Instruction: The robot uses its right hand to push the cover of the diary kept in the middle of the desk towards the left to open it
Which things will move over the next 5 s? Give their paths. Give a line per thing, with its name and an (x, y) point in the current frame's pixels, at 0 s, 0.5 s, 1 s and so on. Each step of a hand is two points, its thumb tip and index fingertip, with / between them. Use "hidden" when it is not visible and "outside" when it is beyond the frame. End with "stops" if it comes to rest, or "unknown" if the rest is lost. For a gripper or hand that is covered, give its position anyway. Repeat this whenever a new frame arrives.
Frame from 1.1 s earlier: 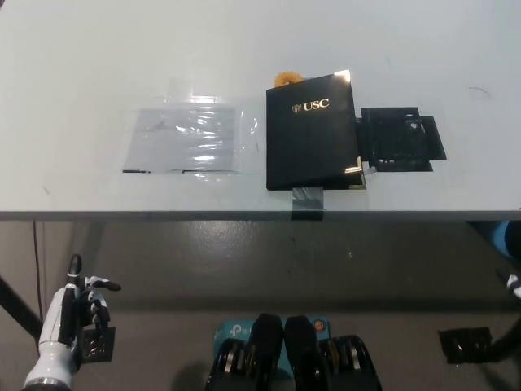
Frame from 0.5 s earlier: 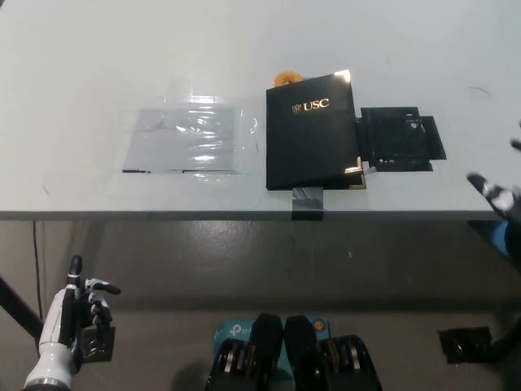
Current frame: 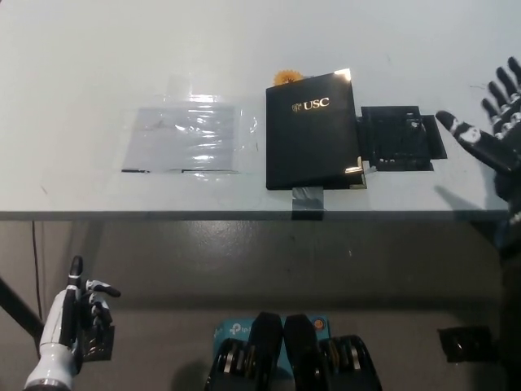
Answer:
black USC diary: (314, 133) (314, 133) (314, 133) (310, 131) (303, 129) (306, 127) (307, 125) (300, 125) (269, 129) (266, 133) (267, 134)
left robot hand: (77, 257)/(120, 294) (78, 257)/(121, 294) (84, 258)/(127, 293) (87, 257)/(129, 293) (88, 257)/(131, 292) (94, 255)/(135, 293) (103, 249)/(143, 287) (105, 246)/(145, 282) (110, 242)/(147, 280) (117, 231)/(153, 268) (121, 232)/(156, 271)
right robot hand: (438, 115)/(511, 59) (366, 132)/(412, 117) (347, 148)/(397, 140) (329, 138)/(380, 129) (300, 117)/(354, 106) (255, 145)/(319, 142) (228, 160)/(294, 147) (209, 175)/(265, 126) (209, 231)/(225, 148) (209, 252)/(206, 179) (221, 251)/(215, 177)

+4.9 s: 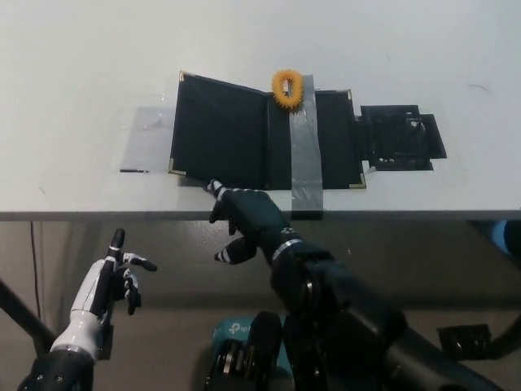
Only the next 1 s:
left robot hand: (121, 231)/(155, 269) (121, 239)/(156, 278) (119, 242)/(154, 283)
right robot hand: (216, 258)/(204, 187) (243, 222)/(259, 140) (344, 219)/(374, 147)

